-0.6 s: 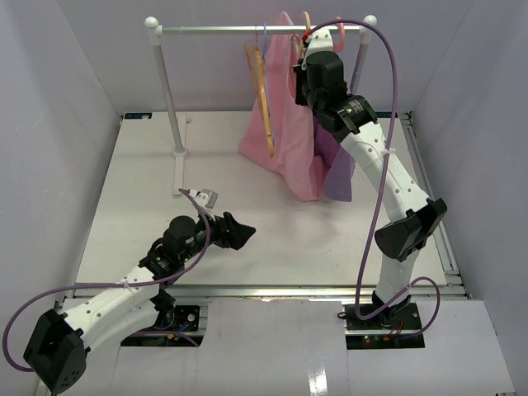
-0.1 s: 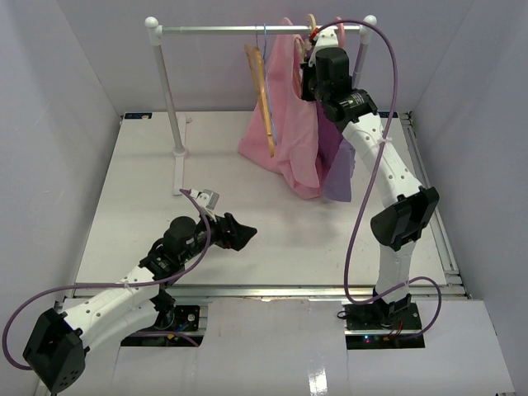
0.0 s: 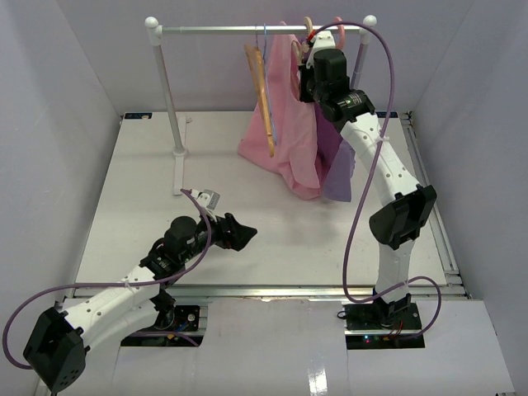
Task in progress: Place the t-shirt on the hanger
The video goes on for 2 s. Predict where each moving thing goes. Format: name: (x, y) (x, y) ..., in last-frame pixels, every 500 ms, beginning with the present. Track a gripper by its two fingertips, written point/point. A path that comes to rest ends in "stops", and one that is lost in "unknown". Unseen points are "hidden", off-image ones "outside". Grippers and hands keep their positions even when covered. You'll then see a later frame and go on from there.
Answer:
robot's right gripper: (301, 86)/(303, 85) (295, 86)/(298, 86) (307, 93)/(337, 89) (328, 170)/(356, 166) (339, 206)/(366, 202)

